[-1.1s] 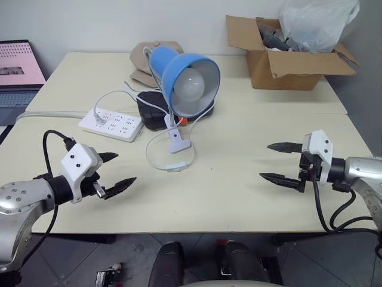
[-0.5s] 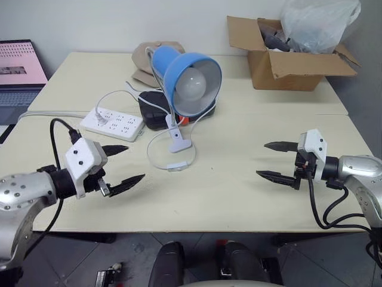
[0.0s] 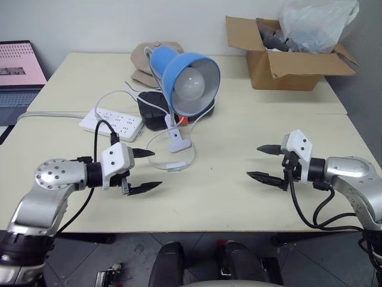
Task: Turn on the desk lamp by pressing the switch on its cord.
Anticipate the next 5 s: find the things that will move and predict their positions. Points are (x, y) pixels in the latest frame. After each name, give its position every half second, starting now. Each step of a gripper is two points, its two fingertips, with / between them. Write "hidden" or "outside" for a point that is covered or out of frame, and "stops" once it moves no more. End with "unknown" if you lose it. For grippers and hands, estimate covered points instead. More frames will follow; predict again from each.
white inline cord switch: (177, 166) (177, 166) (177, 166) (187, 166) (206, 160) (207, 160) (208, 161) (209, 161) (209, 160) (211, 161) (217, 166)
left gripper: (155, 154)/(162, 182) (169, 151)/(173, 176) (175, 159)/(177, 173) (183, 164)/(184, 171) (202, 157)/(203, 165) (203, 157)/(205, 165) (204, 158)/(205, 165) (205, 158)/(206, 166) (205, 157)/(207, 165) (207, 158)/(208, 166) (211, 160)/(211, 173)
right gripper: (257, 148)/(247, 172) (247, 155)/(236, 181) (246, 158)/(236, 185) (242, 154)/(233, 182) (218, 146)/(213, 176) (211, 149)/(207, 175) (211, 153)/(208, 171) (211, 157)/(210, 166) (218, 153)/(216, 171) (238, 151)/(234, 182) (247, 158)/(239, 188)

